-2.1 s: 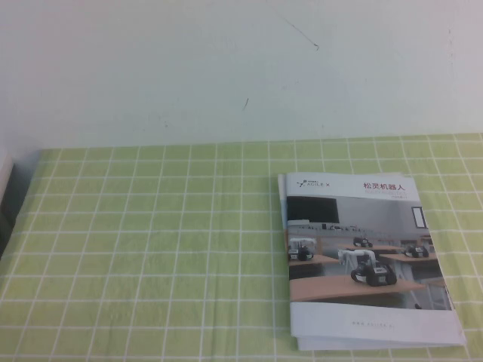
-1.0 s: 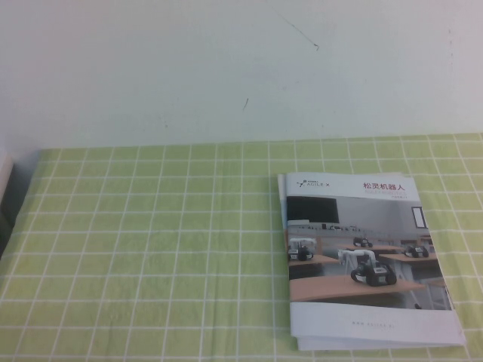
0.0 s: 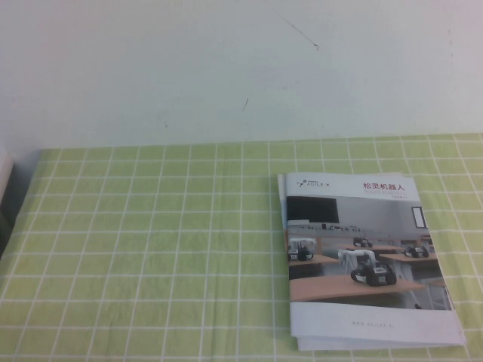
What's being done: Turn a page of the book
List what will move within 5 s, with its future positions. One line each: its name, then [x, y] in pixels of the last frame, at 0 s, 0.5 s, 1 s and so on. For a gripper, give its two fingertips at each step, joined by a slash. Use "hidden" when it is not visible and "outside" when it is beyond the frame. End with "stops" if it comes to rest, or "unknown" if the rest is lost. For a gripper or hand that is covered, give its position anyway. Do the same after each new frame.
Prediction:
robot's left gripper: outside outside outside outside outside outside outside [28, 346]/[28, 346] [82, 263]/[82, 263] [198, 197]/[198, 197] [293, 240]/[293, 240]

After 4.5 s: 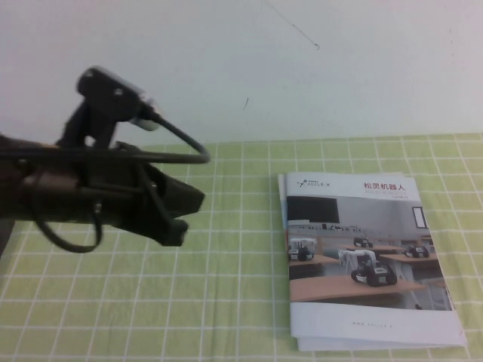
robot's left gripper: [198, 197]/[198, 197] [293, 240]/[293, 240] [302, 245]/[302, 246] [290, 269]/[290, 269] [287, 270]/[287, 270] [303, 229]/[303, 229] [311, 269]/[311, 269] stops
robot's right gripper: outside outside [480, 262]/[480, 262] [452, 282]/[479, 274] [442, 268]/[474, 266] [439, 264]/[471, 261] [438, 260]/[470, 258] [427, 279]/[459, 279] [417, 272]/[447, 271] [422, 271]/[452, 268] [420, 275]/[449, 274]

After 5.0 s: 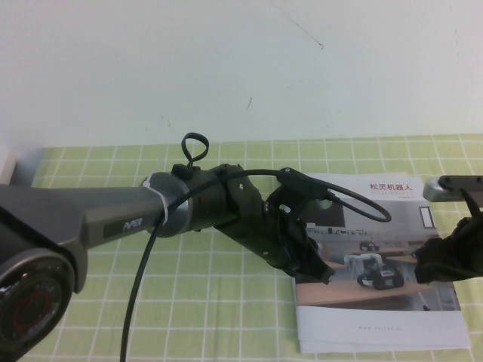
white robotics brochure: [371, 262] [371, 261] [370, 259] [369, 257] [368, 252] [365, 247] [361, 243] [357, 238] [354, 226] [349, 207] [342, 187]
robot's left gripper: [308, 269]/[308, 269] [307, 269]/[307, 269] [307, 269]/[307, 269] [307, 269]/[307, 269] [307, 269]/[307, 269] [297, 249]/[297, 249] [416, 287]/[416, 287] outside [441, 314]/[441, 314] [432, 299]/[432, 299] [396, 274]/[396, 274]
robot's right gripper: [420, 275]/[449, 274] [420, 267]/[445, 265] [418, 252]/[431, 251] [412, 248]/[421, 248] [395, 231]/[396, 231] [381, 219]/[382, 219] [381, 218]/[382, 218] [381, 218]/[382, 218] [381, 218]/[381, 218] [368, 178]/[368, 178] [368, 173]/[369, 173]

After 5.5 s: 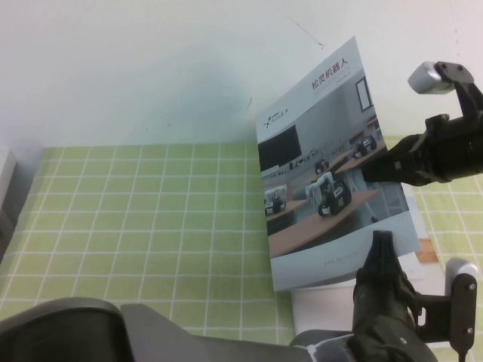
white robotics brochure: [337, 181] [335, 184] [334, 187] [334, 189] [344, 181] [358, 174] [357, 176] [356, 183] [356, 185] [347, 182] [336, 178]
robot's left gripper: [383, 271]/[383, 271] [400, 263]/[400, 263] [372, 240]/[372, 240] [361, 230]/[361, 231] [359, 229]/[359, 229] [362, 231]/[362, 231] [364, 230]/[364, 231] [356, 225]/[356, 225] [357, 224]/[357, 224] [347, 212]/[347, 212] [272, 178]/[272, 178]
robot's right gripper: [369, 171]/[369, 171] [361, 172]/[361, 172] [358, 169]/[362, 169] [358, 166]/[369, 164] [392, 162]/[395, 161] [390, 160]/[399, 157] [384, 155]/[401, 150] [480, 120]/outside [446, 174]/[446, 174] [383, 223]/[383, 223] [381, 231]/[381, 231]

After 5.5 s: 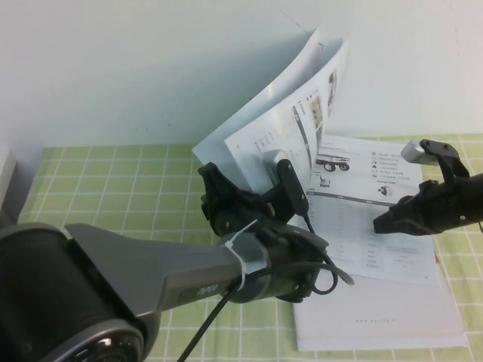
white robotics brochure: [325, 175] [325, 175] [317, 181] [311, 189] [308, 188] [299, 184] [283, 184] [294, 194] [305, 204] [310, 212] [311, 219]
robot's left gripper: [211, 196]/[211, 196] [216, 197]/[216, 197] [206, 181]/[206, 181] [253, 132]/[253, 132] [311, 123]/[311, 123] [256, 148]/[256, 148] [197, 185]/[197, 186] [190, 171]/[191, 171] [191, 154]/[192, 154] [194, 152]/[195, 152] [188, 131]/[188, 132]
robot's right gripper: [378, 228]/[378, 228] [321, 183]/[321, 183] [282, 188]/[282, 188] [273, 202]/[273, 202] [273, 203]/[273, 203] [274, 205]/[274, 205] [286, 222]/[286, 222] [317, 251]/[317, 251] [338, 206]/[338, 206] [249, 213]/[249, 213] [266, 263]/[266, 263]

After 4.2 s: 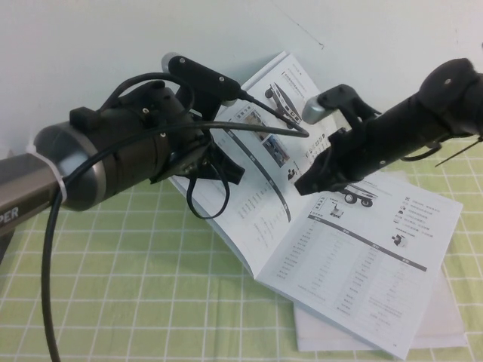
white robotics brochure: [309, 208] [310, 215] [311, 221] [313, 222] [314, 220] [313, 232] [312, 251] [311, 265] stops
white robotics brochure: [364, 259] [365, 258] [366, 258] [380, 247] [383, 244] [383, 244] [381, 246] [377, 248] stops
robot's left gripper: [193, 152]/[194, 152] [194, 152]/[194, 152] [184, 125]/[184, 125] [168, 120]/[168, 120] [177, 118]/[177, 118] [177, 119]/[177, 119] [177, 119]/[177, 119] [177, 120]/[177, 120] [199, 137]/[199, 137] [224, 194]/[224, 194] [226, 194]/[227, 194]
robot's right gripper: [303, 185]/[303, 185] [245, 235]/[245, 235] [277, 273]/[277, 273] [301, 280]/[301, 280] [310, 210]/[310, 210] [290, 196]/[290, 196] [279, 234]/[279, 234] [266, 210]/[266, 210] [376, 177]/[376, 177] [400, 217]/[400, 217] [402, 238]/[402, 238]

